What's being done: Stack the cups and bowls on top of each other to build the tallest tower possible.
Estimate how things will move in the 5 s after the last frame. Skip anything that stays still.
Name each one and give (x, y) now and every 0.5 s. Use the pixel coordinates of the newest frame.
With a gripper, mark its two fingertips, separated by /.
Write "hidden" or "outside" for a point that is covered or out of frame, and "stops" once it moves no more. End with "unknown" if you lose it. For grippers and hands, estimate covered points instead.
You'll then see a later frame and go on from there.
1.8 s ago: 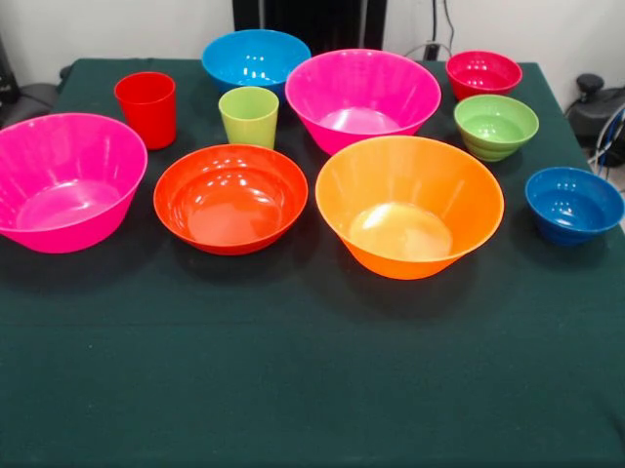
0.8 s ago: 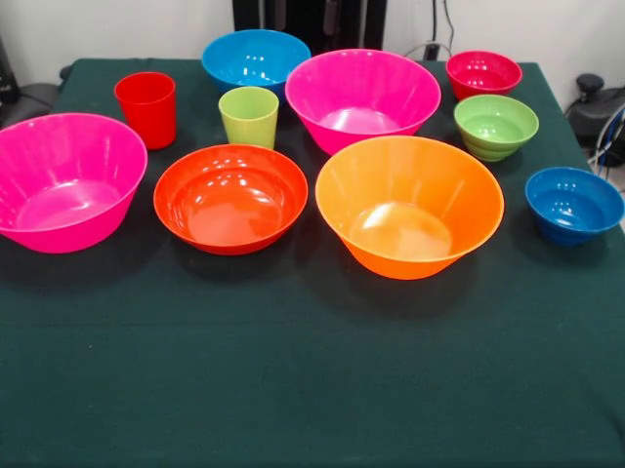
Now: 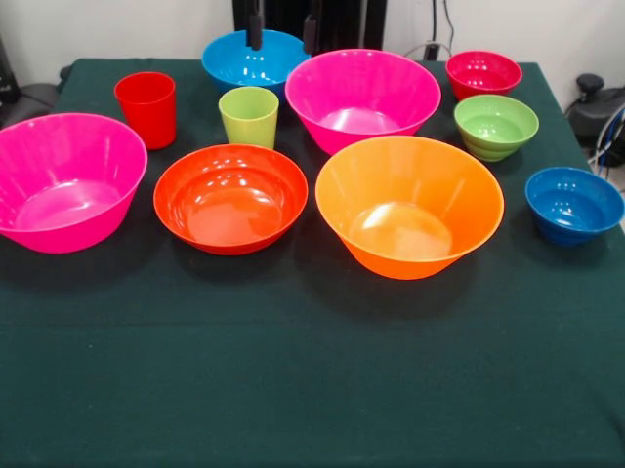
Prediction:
gripper: (308, 51)/(267, 47) (306, 44)/(261, 42) (247, 72)/(203, 68) (227, 98)/(185, 95) (249, 101)/(210, 101) (263, 91)/(224, 92) (258, 97)/(221, 98) (257, 105)/(222, 107) (257, 98)/(222, 100) (251, 90)/(217, 92) (250, 90)/(215, 92)

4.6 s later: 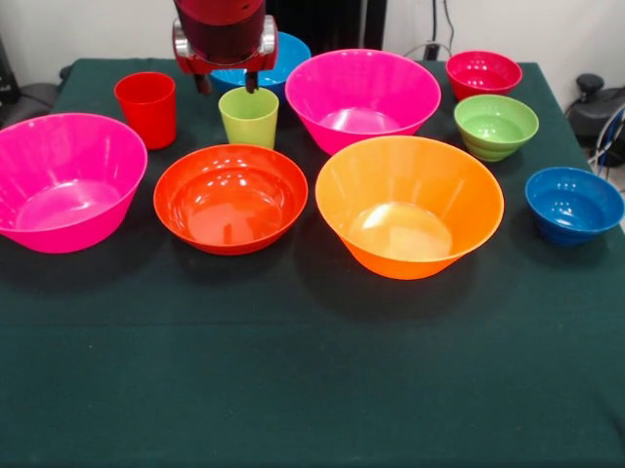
gripper: (250, 90)/(216, 92) (250, 91)/(216, 93) (255, 104)/(221, 106) (252, 117)/(219, 120) (261, 117)/(228, 120) (272, 117)/(239, 120) (285, 107)/(253, 111) (255, 95)/(222, 98) (244, 99)/(212, 101) (253, 107)/(222, 110) (255, 108)/(223, 111)

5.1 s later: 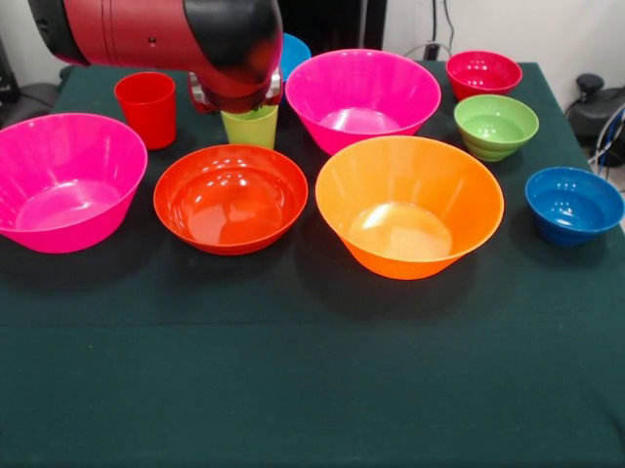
light green cup: (249, 118) (249, 118) (249, 118) (249, 118) (249, 118) (249, 118) (249, 118) (253, 119) (262, 121) (270, 121) (270, 120)
large pink bowl: (362, 102) (362, 102) (362, 102) (362, 102) (362, 102) (362, 102) (362, 102) (362, 102) (366, 102) (373, 100) (379, 99)
gripper: (254, 109)/(223, 112) (253, 117)/(222, 120) (255, 115)/(224, 118) (255, 105)/(225, 108) (254, 113)/(223, 116) (252, 122)/(222, 125) (256, 112)/(226, 116) (260, 113)/(230, 118) (265, 117)/(236, 122) (251, 127)/(251, 127) (250, 127)/(250, 127)

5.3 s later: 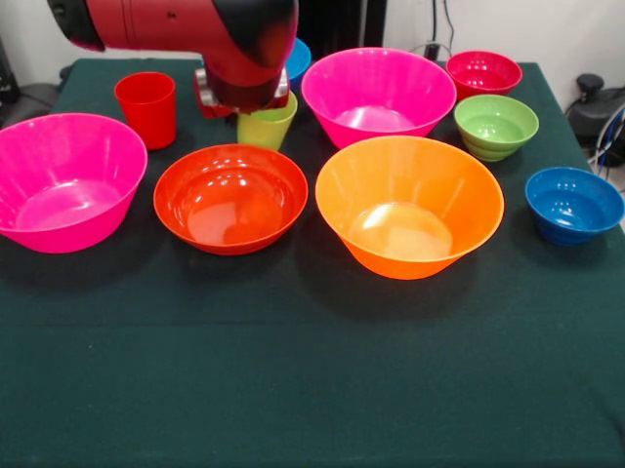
light green cup: (266, 118) (274, 89) (297, 83) (322, 124) (332, 165) (322, 188) (314, 222) (331, 263) (343, 283) (327, 266) (311, 250)
gripper: (242, 123)/(242, 123) (246, 85)/(246, 85) (273, 71)/(273, 71) (299, 138)/(299, 138) (305, 170)/(305, 170) (295, 193)/(295, 193) (282, 226)/(282, 226) (300, 263)/(300, 263) (319, 291)/(319, 291) (299, 264)/(299, 264) (281, 251)/(281, 251)

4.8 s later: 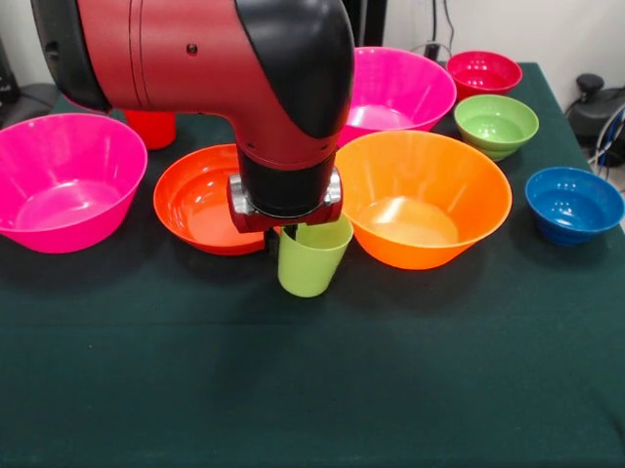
light green cup: (313, 252) (307, 247) (303, 247) (302, 247) (298, 249) (300, 245) (303, 234) (304, 234) (299, 248) (299, 248) (274, 258)
gripper: (285, 252)/(285, 252) (279, 251)/(279, 251) (274, 252)/(274, 252) (274, 252)/(274, 252) (295, 251)/(259, 255) (275, 253)/(275, 253) (275, 246)/(275, 246) (276, 237)/(272, 237) (289, 235)/(251, 240) (283, 251)/(245, 255) (268, 282)/(230, 284)

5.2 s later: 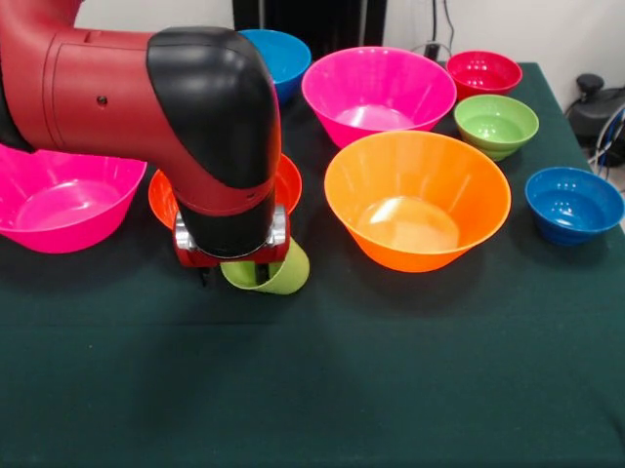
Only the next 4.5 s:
light green cup: (264, 262) (264, 278) (270, 280) (284, 268) (297, 251) (312, 239) (319, 235) (312, 236) stops
large orange bowl: (418, 200) (418, 200) (418, 200) (418, 200) (420, 199) (427, 198) (435, 196) stops
gripper: (262, 284)/(223, 286) (262, 273)/(222, 275) (266, 259)/(224, 262) (287, 253)/(247, 256) (306, 235)/(269, 240) (322, 221)/(286, 226) (331, 218)/(295, 223) (308, 216)/(271, 220) (289, 193)/(248, 196) (290, 147)/(244, 148)

